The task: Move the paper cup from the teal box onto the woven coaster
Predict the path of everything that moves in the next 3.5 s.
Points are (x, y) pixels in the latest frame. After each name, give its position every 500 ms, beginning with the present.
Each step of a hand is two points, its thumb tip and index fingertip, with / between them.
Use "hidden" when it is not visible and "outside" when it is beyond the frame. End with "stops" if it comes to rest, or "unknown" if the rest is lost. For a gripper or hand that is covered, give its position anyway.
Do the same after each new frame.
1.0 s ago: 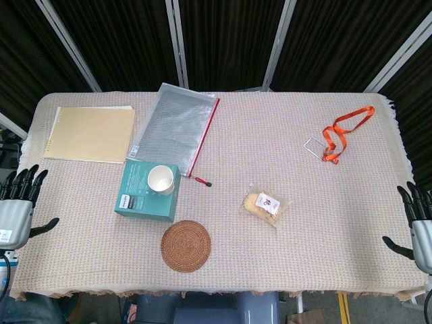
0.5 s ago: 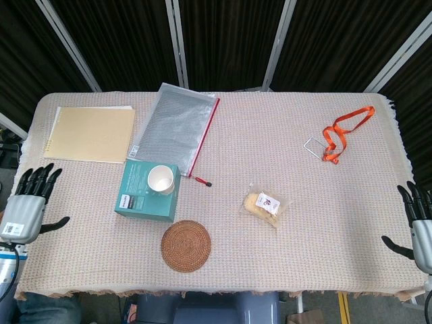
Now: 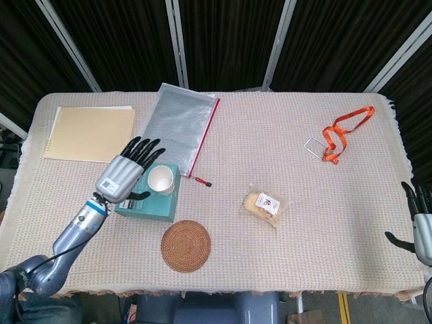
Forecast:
white paper cup: (161, 180) (161, 180) (164, 182) (174, 199) (190, 243) (183, 242) stops
left robot hand: (149, 194)/(165, 149) (159, 196)/(177, 163) (163, 195)/(175, 170) (172, 210)/(185, 187) (183, 254)/(203, 235) (177, 253)/(198, 238) (177, 256)/(212, 229) (140, 203)/(159, 160)
right robot hand: (385, 233)/(402, 182) (393, 230)/(414, 182) (394, 229)/(419, 184) (395, 229)/(421, 184) (396, 229)/(423, 184) (398, 229)/(424, 184) (397, 229)/(424, 184) (393, 231)/(413, 181)

